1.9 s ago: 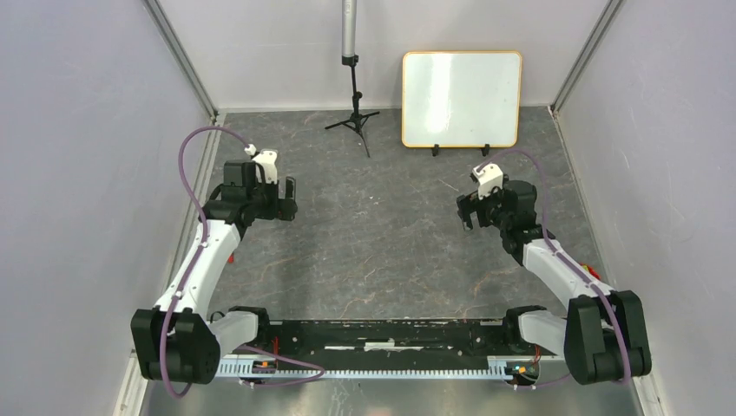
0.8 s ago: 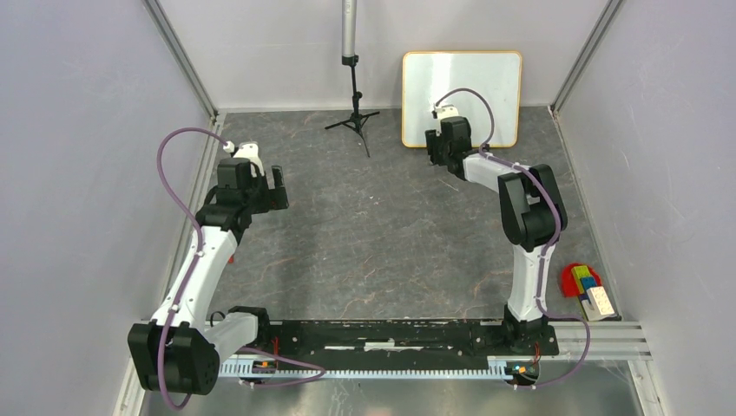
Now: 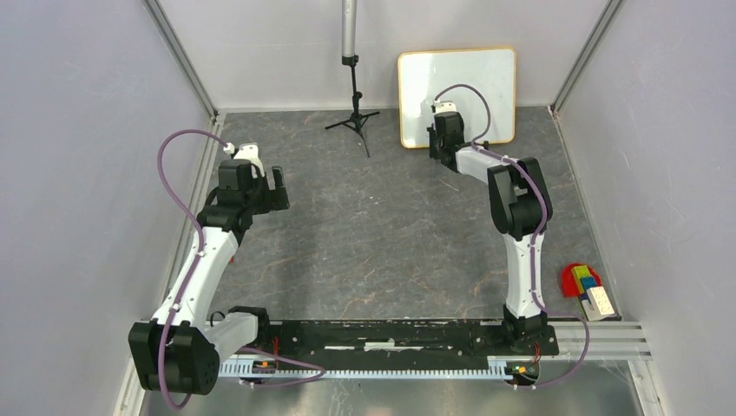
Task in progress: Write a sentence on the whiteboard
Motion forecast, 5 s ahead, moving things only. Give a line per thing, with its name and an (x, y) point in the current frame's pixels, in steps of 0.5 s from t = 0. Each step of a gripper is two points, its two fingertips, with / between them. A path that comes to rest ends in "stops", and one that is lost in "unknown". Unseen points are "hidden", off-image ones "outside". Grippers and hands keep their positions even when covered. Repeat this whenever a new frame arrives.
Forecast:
yellow-framed whiteboard: (458, 98) (459, 117) (454, 149) (422, 178) (407, 193) (407, 196) (407, 197) (407, 197) (406, 197) (401, 216) (391, 231)
robot's right gripper: (438, 148)/(438, 148) (445, 171)/(446, 170) (445, 205)/(445, 205) (427, 238)/(427, 238) (415, 268)/(426, 257) (437, 239)/(452, 222) (459, 225)/(469, 213) (456, 222)/(463, 213) (460, 219)/(460, 219) (458, 244)/(458, 244) (449, 258)/(449, 258)

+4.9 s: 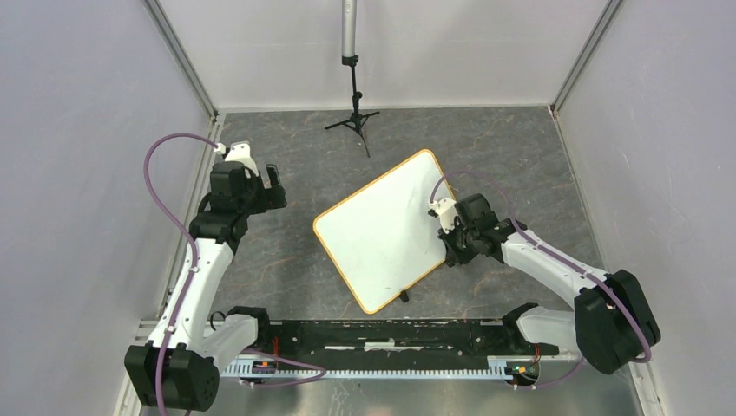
white marker pen: hidden hidden (230, 239) (230, 239) (230, 239) (231, 238) (247, 226) (309, 195) (346, 206) (363, 213) (370, 213)
red marker cap: hidden hidden (230, 255) (230, 255) (230, 255) (231, 254) (240, 243) (292, 210) (322, 215) (335, 218) (341, 216)
robot's left gripper: (249, 196)/(281, 190) (249, 196)/(282, 190) (259, 194)/(291, 197) (232, 220)/(260, 222) (217, 238)/(241, 238) (233, 229)/(239, 229) (245, 212)/(245, 212) (298, 159)/(298, 159) (361, 207)/(361, 207) (373, 211)/(373, 211) (381, 212)/(381, 212)
robot's right gripper: (449, 257)/(449, 257) (442, 268)/(447, 264) (436, 274)/(445, 264) (432, 258)/(444, 238) (427, 248)/(438, 222) (425, 246)/(436, 221) (423, 234)/(435, 210) (414, 211)/(427, 188) (403, 209)/(409, 195) (396, 206)/(400, 196) (392, 211)/(394, 204)

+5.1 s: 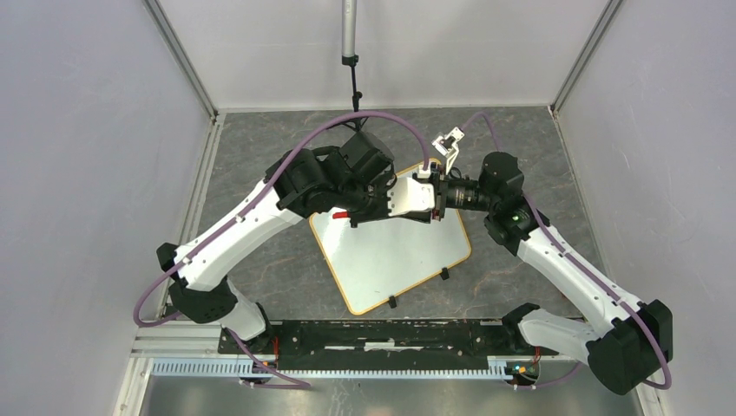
white marker pen: (371, 213) (371, 213) (386, 204) (392, 215) (388, 221) (380, 220) (377, 217) (375, 216) (379, 217) (382, 216) (387, 216)
red marker cap: (342, 215) (342, 216) (359, 207) (365, 218) (360, 224) (352, 223) (348, 220) (346, 219) (351, 218) (355, 217) (359, 217)
robot's left gripper: (382, 213)/(382, 213) (380, 200)/(381, 223) (309, 173)/(328, 205) (287, 207)/(309, 231) (309, 212)/(322, 240) (341, 204)/(346, 234) (347, 210)/(349, 229) (349, 220)/(349, 221) (354, 221)/(354, 222) (358, 220)/(358, 221) (361, 221)/(361, 222)
robot's right gripper: (391, 210)/(393, 205) (391, 208)/(391, 208) (409, 198)/(409, 198) (413, 210)/(413, 210) (411, 215)/(411, 215) (403, 215)/(403, 215) (397, 213)/(397, 213) (394, 218)/(396, 209) (389, 226)/(388, 218) (383, 221)/(384, 215) (382, 221)/(382, 216)

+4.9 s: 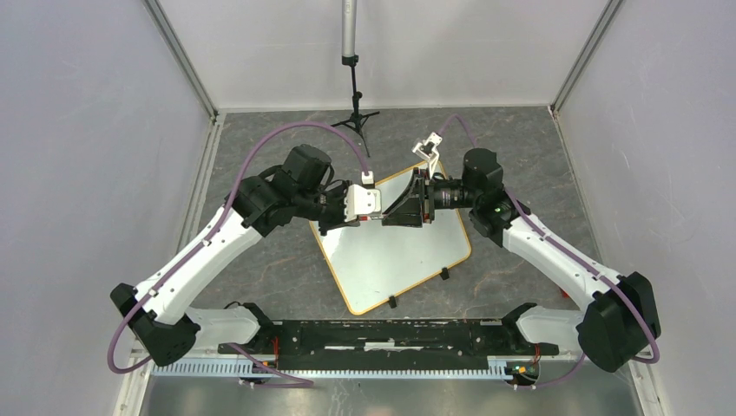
white marker pen: (386, 216) (390, 216) (392, 219) (394, 224) (392, 222) (408, 211) (412, 222) (412, 225) (412, 227) (407, 222) (406, 221)
red marker cap: (359, 217) (363, 218) (364, 222) (365, 225) (352, 222) (313, 205) hidden hidden hidden (277, 242) (277, 242)
robot's left gripper: (360, 221)/(360, 222) (363, 221)/(363, 222) (363, 223)/(363, 224) (365, 228)/(365, 229) (351, 230)/(351, 230) (296, 199)/(296, 199) (272, 229)/(272, 229) (273, 242)/(275, 243) (275, 243)/(285, 249) (283, 187)/(301, 201) (335, 188)/(342, 195)
robot's right gripper: (382, 221)/(382, 216) (380, 218)/(381, 218) (380, 219)/(380, 219) (383, 225)/(383, 224) (388, 221)/(388, 220) (403, 212)/(403, 211) (408, 222)/(408, 221) (408, 224)/(408, 222) (406, 227)/(406, 226) (402, 224)/(402, 223) (401, 220)/(401, 218)

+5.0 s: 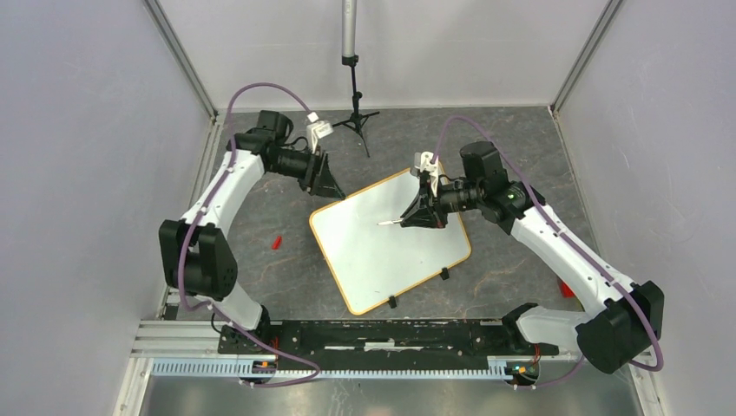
yellow-framed whiteboard: (391, 236) (391, 236) (402, 234) stops
white marker pen: (406, 221) (406, 221) (407, 221) (398, 219) (386, 217) (375, 213) (369, 211) (366, 208) (361, 209) (362, 215) (370, 221)
robot's left gripper: (339, 190)/(345, 196) (363, 209)/(364, 210) (378, 207)/(379, 208) (361, 192)/(368, 199) (327, 209)/(334, 214) (334, 203)/(335, 204) stops
robot's right gripper: (401, 220)/(401, 219) (401, 219)/(401, 217) (401, 220)/(401, 219) (400, 222)/(400, 221) (382, 219)/(382, 217) (365, 209)/(365, 207) (362, 214)/(363, 212) (361, 208)/(361, 207) (355, 209)/(355, 207) (355, 215)/(356, 213) (367, 221)/(367, 219)

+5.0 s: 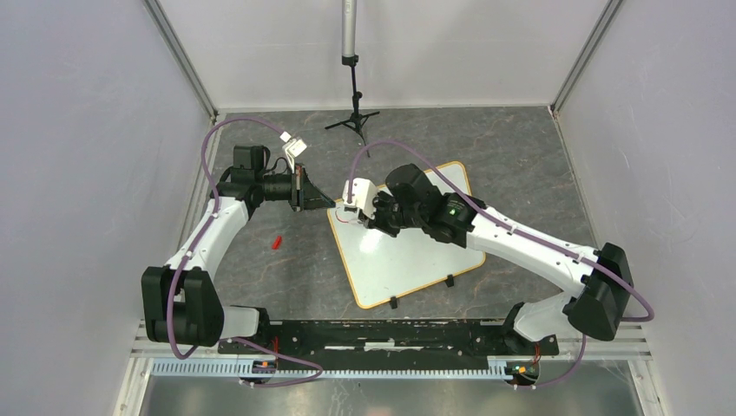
white marker pen: (370, 221) (365, 229) (367, 223) (368, 216) (372, 211) (375, 211) (372, 207) (373, 209) (377, 217) (382, 221) (385, 214)

